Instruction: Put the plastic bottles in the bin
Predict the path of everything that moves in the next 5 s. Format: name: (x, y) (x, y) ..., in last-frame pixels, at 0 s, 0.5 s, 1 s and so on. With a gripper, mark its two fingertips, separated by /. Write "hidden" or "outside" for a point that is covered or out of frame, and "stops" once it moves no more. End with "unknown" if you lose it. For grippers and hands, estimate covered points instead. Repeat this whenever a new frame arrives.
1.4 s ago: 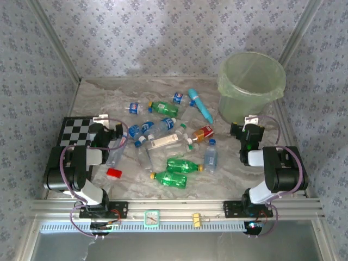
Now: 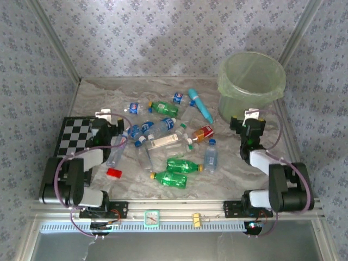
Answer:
clear bottle with blue cap: (211, 157) (211, 157) (211, 157) (211, 152) (211, 132) (210, 111) (246, 60) (243, 72) (241, 80) hidden hidden
robot's left gripper: (99, 121)/(118, 119) (106, 118)/(121, 110) (136, 127)/(151, 121) (141, 128)/(156, 122) (139, 128)/(154, 122) (136, 125)/(152, 119) (127, 128)/(143, 122) (121, 129)/(137, 122) (114, 131)/(130, 123) (112, 132)/(128, 123) (105, 140)/(121, 129)
robot's right gripper: (237, 117)/(257, 120) (230, 119)/(247, 128) (204, 149)/(222, 154) (202, 155)/(217, 157) (204, 152)/(215, 153) (206, 113)/(217, 113) (241, 60)/(252, 64) (240, 74)/(250, 77) (237, 83)/(250, 86) (240, 70)/(257, 74) (213, 79)/(235, 81)

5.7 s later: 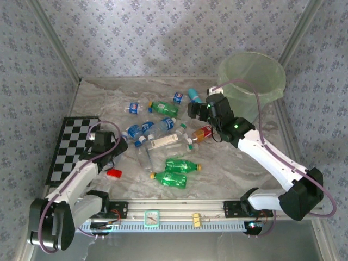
clear bottle with white cap: (117, 151) (117, 151) (118, 151) (118, 148) (125, 136) (147, 117) (157, 113) (176, 100) (198, 84) (224, 64) (247, 60)
robot's left gripper: (105, 154)/(121, 143) (112, 156)/(129, 149) (114, 157)/(128, 152) (116, 156)/(126, 152) (116, 137)/(124, 134) (145, 119)/(151, 119) (161, 120)/(166, 123) (164, 121)/(170, 124) (148, 116)/(164, 119) (131, 123)/(148, 118) (131, 123)/(147, 118)
robot's right gripper: (193, 105)/(214, 106) (193, 104)/(214, 105) (191, 106)/(212, 106) (191, 105)/(212, 105) (186, 105)/(207, 105) (165, 104)/(181, 100) (158, 107)/(170, 102) (159, 107)/(166, 105) (173, 103)/(180, 101) (223, 50)/(234, 51) (255, 43)/(266, 46)

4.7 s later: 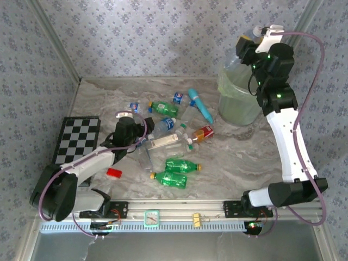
clear bottle with white cap: (240, 50) (252, 66) (247, 77) hidden hidden hidden hidden hidden hidden hidden hidden
clear bottle with blue cap: (144, 157) (144, 157) (144, 157) (144, 157) (144, 157) (144, 157) (143, 157) (142, 156) (140, 144) (143, 129) (157, 113)
robot's left gripper: (133, 125)/(150, 120) (125, 125)/(142, 119) (115, 129)/(131, 121) (115, 133)/(132, 125) (125, 147)/(143, 141) (133, 161)/(151, 158) (136, 166)/(155, 164) (140, 166)/(152, 164) (140, 158)/(148, 157) (142, 135)/(149, 134) (159, 117)/(166, 119)
robot's right gripper: (244, 37)/(256, 39) (253, 54)/(264, 57) (242, 75)/(252, 78) (240, 69)/(260, 74) (214, 69)/(236, 70) (182, 97)/(202, 93) (180, 99)/(199, 94) (180, 99)/(200, 95) (180, 100)/(200, 95) (172, 99)/(190, 95) (161, 101)/(174, 99)

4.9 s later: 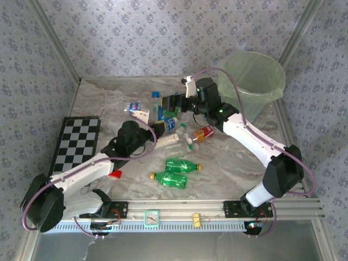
clear bottle with blue cap: (157, 114) (159, 111) (162, 109) (178, 96) (210, 75) (245, 63) (251, 72) hidden hidden hidden hidden
robot's left gripper: (156, 120)/(163, 122) (162, 116)/(169, 118) (161, 116)/(171, 119) (144, 113)/(161, 115) (122, 130)/(137, 122) (126, 132)/(141, 124) (127, 130)/(143, 123) (126, 129)/(142, 122) (125, 131)/(140, 123) (123, 132)/(138, 124) (124, 134)/(139, 126)
robot's right gripper: (162, 101)/(176, 98) (157, 105)/(167, 103) (158, 105)/(164, 104) (165, 102)/(172, 101) (204, 68)/(214, 67) (252, 53)/(263, 56) (246, 71)/(256, 74) (240, 73)/(256, 79) (235, 64)/(254, 68) (207, 109)/(224, 115) (204, 123)/(217, 134)

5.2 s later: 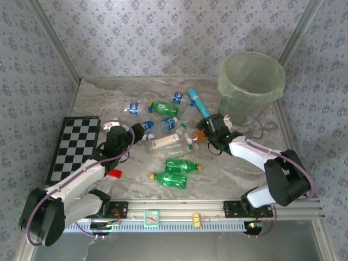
amber bottle with red label: (201, 134) (201, 134) (202, 134) (204, 133) (212, 106) (220, 79) (230, 76) (241, 78) (249, 80) (247, 82) hidden
robot's left gripper: (123, 135)/(139, 126) (122, 136)/(138, 127) (121, 136)/(137, 128) (121, 136)/(137, 128) (122, 137)/(138, 128) (128, 135)/(144, 127) (133, 132)/(149, 125) (132, 130)/(147, 123) (131, 130)/(147, 122) (130, 129)/(146, 121) (128, 129)/(144, 122)
robot's right gripper: (202, 125)/(214, 138) (199, 126)/(209, 138) (201, 128)/(209, 138) (203, 127)/(209, 135) (197, 104)/(205, 109) (207, 74)/(218, 75) (247, 57)/(260, 59) (252, 67)/(263, 71) (245, 78)/(255, 82) (241, 77)/(256, 82) (231, 64)/(252, 67)

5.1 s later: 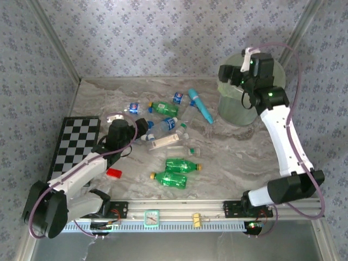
green bottle with yellow cap: (170, 179) (170, 179) (170, 179) (170, 181) (170, 181) (171, 180) (167, 151) (188, 98) (232, 63) (244, 72) (243, 79)
robot's left gripper: (128, 129)/(143, 121) (122, 131)/(137, 122) (118, 131)/(133, 121) (106, 129)/(120, 117) (107, 133)/(120, 121) (107, 134)/(121, 122) (108, 133)/(122, 121) (122, 132)/(137, 123) (139, 127)/(156, 124) (146, 127)/(163, 127) (148, 127)/(165, 128)
robot's right gripper: (225, 68)/(245, 70) (182, 122)/(199, 115) (161, 173)/(172, 157) (161, 188)/(169, 172) (164, 187)/(170, 173) (165, 184)/(169, 173) (154, 154)/(161, 146) (179, 93)/(189, 90) (234, 53)/(247, 55) (246, 63)/(258, 67) (238, 77)/(250, 80)

